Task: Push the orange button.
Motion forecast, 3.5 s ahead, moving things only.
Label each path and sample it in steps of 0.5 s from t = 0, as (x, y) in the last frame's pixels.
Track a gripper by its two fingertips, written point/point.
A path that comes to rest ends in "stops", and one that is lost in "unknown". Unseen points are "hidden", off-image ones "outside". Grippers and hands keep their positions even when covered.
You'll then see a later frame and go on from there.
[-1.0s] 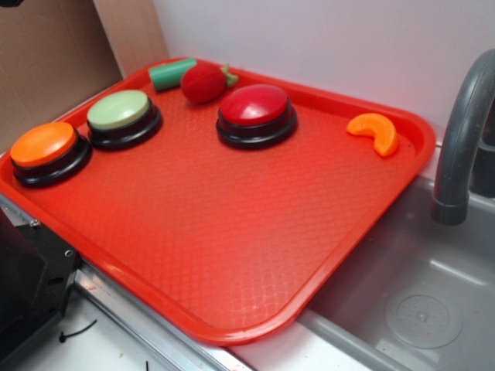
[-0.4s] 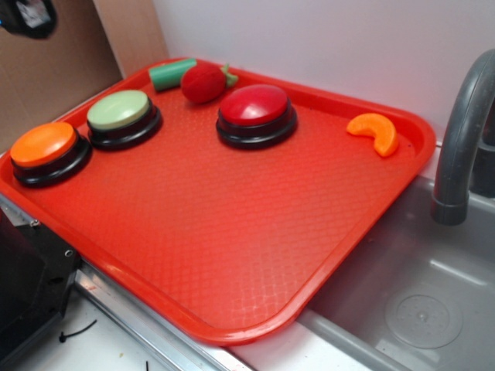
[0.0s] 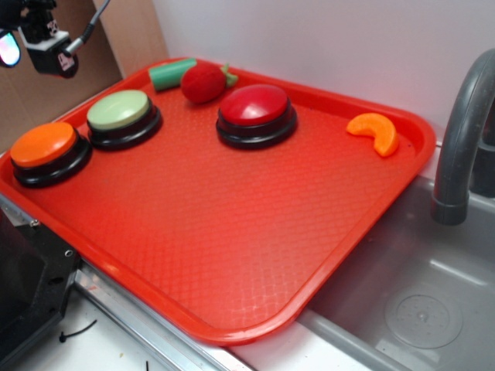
black robot gripper: (9, 66)/(67, 75) (25, 112)/(79, 127) (25, 114)/(77, 128) (22, 104)/(72, 118) (24, 107)/(71, 121) (31, 126)/(76, 140) (34, 124)/(77, 142) (15, 85)/(63, 100)

